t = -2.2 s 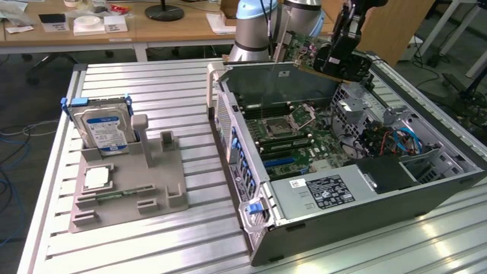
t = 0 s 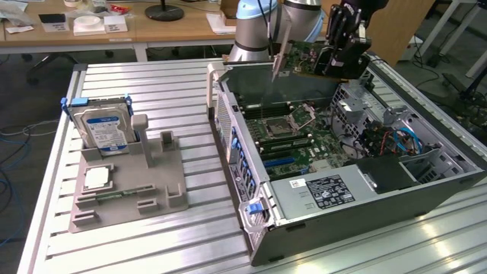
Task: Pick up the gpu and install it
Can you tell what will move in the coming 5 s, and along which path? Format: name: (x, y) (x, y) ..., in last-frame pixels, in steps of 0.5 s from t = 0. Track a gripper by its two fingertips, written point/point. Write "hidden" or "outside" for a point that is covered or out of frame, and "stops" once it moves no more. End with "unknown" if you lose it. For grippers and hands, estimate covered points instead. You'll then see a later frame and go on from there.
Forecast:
graphics card: (323, 60) (322, 63) (321, 66) (320, 69) (319, 73) (319, 78) (318, 84) (318, 87) (318, 90) (316, 93) (311, 97)
gripper: (326, 69)/(329, 75) (325, 71)/(328, 77) (323, 74)/(327, 80) (322, 76)/(327, 82) (321, 80)/(325, 86) (320, 86)/(325, 92) (319, 90)/(323, 96) (319, 92)/(323, 98) (320, 94)/(324, 100) (317, 98)/(321, 104) (313, 101)/(317, 107)

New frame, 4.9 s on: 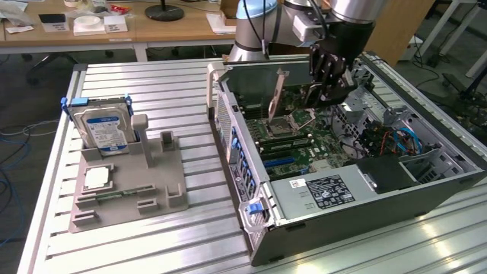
graphics card: (312, 96) (308, 100) (305, 102) (303, 104) (300, 107) (297, 111) (295, 115) (293, 118) (292, 121) (290, 125) (289, 127)
gripper: (314, 100)/(318, 106) (310, 104)/(314, 110) (308, 106)/(312, 113) (307, 107)/(311, 114) (305, 111)/(308, 117) (300, 115)/(303, 121) (299, 119)/(302, 126) (298, 124)/(301, 130) (295, 127)/(298, 134) (294, 129)/(297, 136) (293, 132)/(297, 138)

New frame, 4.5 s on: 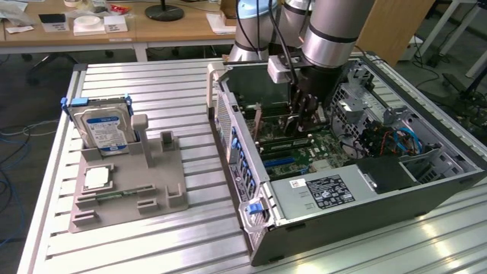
graphics card: (290, 125) (289, 127) (289, 129) (289, 132) (288, 134) (287, 138) (285, 141) (283, 143) (282, 144) (280, 145) (279, 147)
gripper: (294, 129)/(297, 136) (293, 132)/(297, 138) (295, 135)/(298, 141) (295, 136)/(298, 143) (294, 139)/(297, 146) (292, 142)/(295, 149) (291, 145)/(294, 152) (290, 148)/(293, 154) (289, 148)/(292, 155) (287, 149)/(290, 156) (286, 151)/(289, 158)

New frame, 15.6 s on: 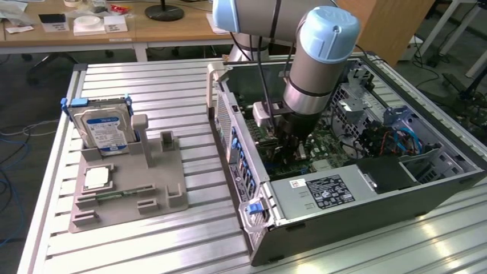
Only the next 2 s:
gripper: (280, 157)/(283, 166) (281, 155)/(285, 164) (283, 150)/(287, 159) (285, 145)/(289, 154) (287, 140)/(291, 149)

